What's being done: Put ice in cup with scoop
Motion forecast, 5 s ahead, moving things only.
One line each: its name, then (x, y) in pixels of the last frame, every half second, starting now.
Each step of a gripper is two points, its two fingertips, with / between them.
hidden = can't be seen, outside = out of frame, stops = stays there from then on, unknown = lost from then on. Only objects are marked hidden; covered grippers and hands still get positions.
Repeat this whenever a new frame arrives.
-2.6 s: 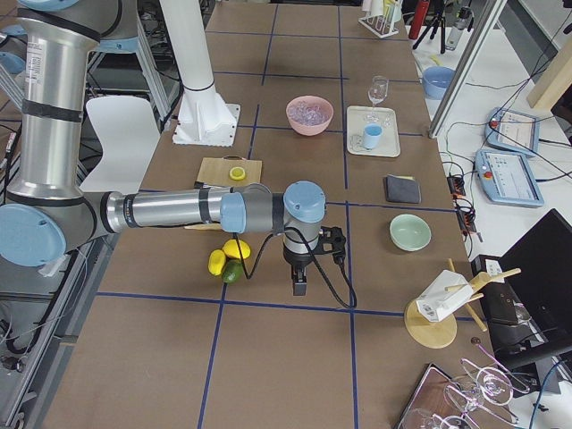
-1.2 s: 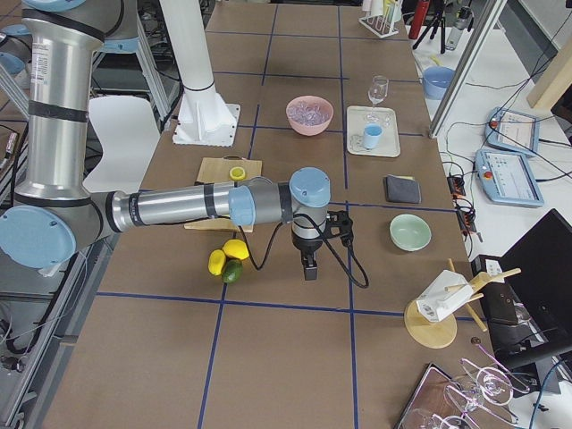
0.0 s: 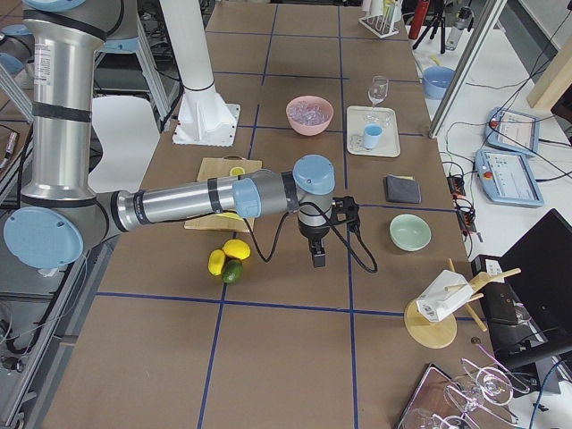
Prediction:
robot's left gripper: (356, 1)/(345, 8) (349, 35)/(333, 39) (335, 61)/(317, 63) (324, 88)/(305, 87) (321, 101)/(303, 100) (318, 106)/(300, 105) stops
robot's right gripper: (311, 235)/(317, 263) (312, 234)/(317, 263) (311, 234)/(316, 262) (311, 234)/(316, 262) (311, 234)/(316, 262) (311, 233)/(317, 261) (315, 214)/(320, 241) (309, 185)/(310, 210) (284, 180)/(281, 203) (273, 187)/(270, 207) (274, 187)/(272, 205)

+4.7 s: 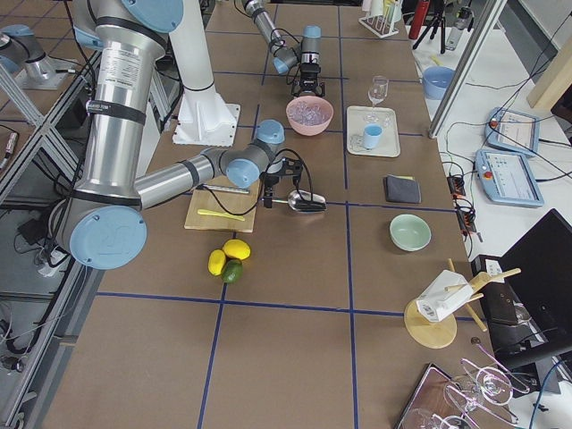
metal ice scoop: (303, 201) (303, 201) (303, 201) (305, 196) (309, 187) (311, 174) (311, 153) (311, 131) (306, 116) (302, 110) (300, 109)
robot's right gripper: (272, 188)/(269, 207) (274, 188)/(272, 205) (270, 193)/(269, 207) (269, 199)/(269, 204) (274, 193)/(274, 198) (283, 188)/(285, 192) (288, 173)/(291, 177) (289, 142)/(292, 144) (280, 123)/(284, 124) (279, 110)/(283, 111) (283, 104)/(288, 105)

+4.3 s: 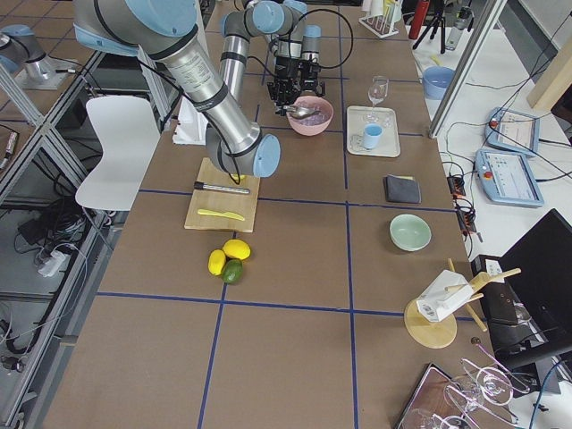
robot's right gripper: (278, 115)/(282, 116) (282, 106)/(286, 107) (283, 104)/(287, 105) (281, 105)/(285, 107) (279, 108)/(283, 109) (283, 112)/(287, 113) (287, 118)/(291, 119) (291, 125)/(295, 126) (290, 129)/(294, 130) stops

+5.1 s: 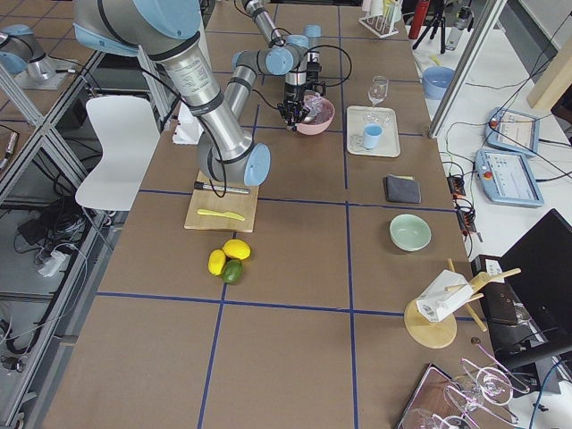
metal ice scoop: (309, 109) (314, 105) (319, 101) (327, 100) (346, 105) (359, 111) (358, 115) (356, 120) stops
robot's right gripper: (289, 130)/(294, 131) (290, 124)/(294, 125) (294, 118)/(298, 120) (299, 113)/(303, 116) (317, 114)/(320, 117) (330, 119)/(332, 122) (331, 125)/(333, 128) (327, 123)/(330, 125) (326, 124)/(329, 126) (326, 122)/(330, 123) (331, 121)/(335, 123)

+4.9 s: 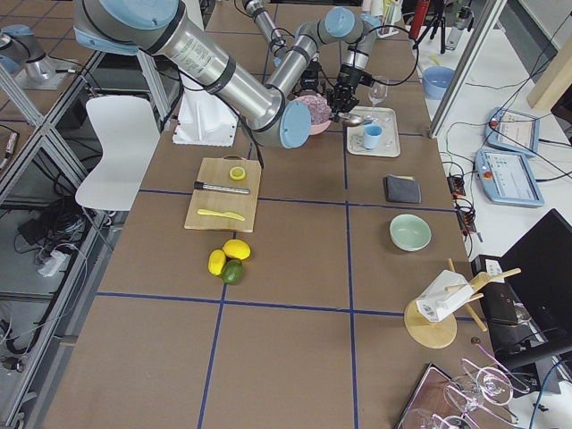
metal ice scoop: (354, 120) (354, 119) (354, 118) (358, 113) (362, 107) (360, 110) (347, 127) (334, 145) (322, 166) (311, 187) (304, 198)
robot's right gripper: (330, 121)/(334, 123) (332, 120)/(336, 121) (332, 119)/(336, 120) (333, 117)/(337, 119) (337, 109)/(341, 112) (337, 108)/(341, 111) (315, 125)/(317, 129) (295, 142)/(295, 146) (279, 167)/(278, 171) (272, 189)/(271, 193) (267, 201)/(267, 206)

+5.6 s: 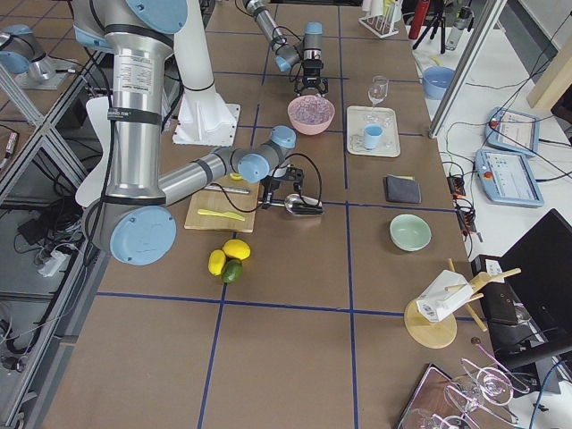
robot's left gripper: (320, 105)/(301, 104) (320, 105)/(301, 104) (320, 105)/(301, 104) (321, 104)/(302, 103) (324, 99)/(305, 99) (336, 84)/(318, 86) (351, 57)/(335, 60) (359, 23)/(348, 29) outside/(351, 4) outside outside
robot's right gripper: (265, 204)/(264, 208) (266, 198)/(265, 209) (279, 186)/(278, 204) (306, 191)/(308, 211) (308, 232)/(315, 256) (287, 272)/(290, 302) (282, 274)/(283, 305) stops

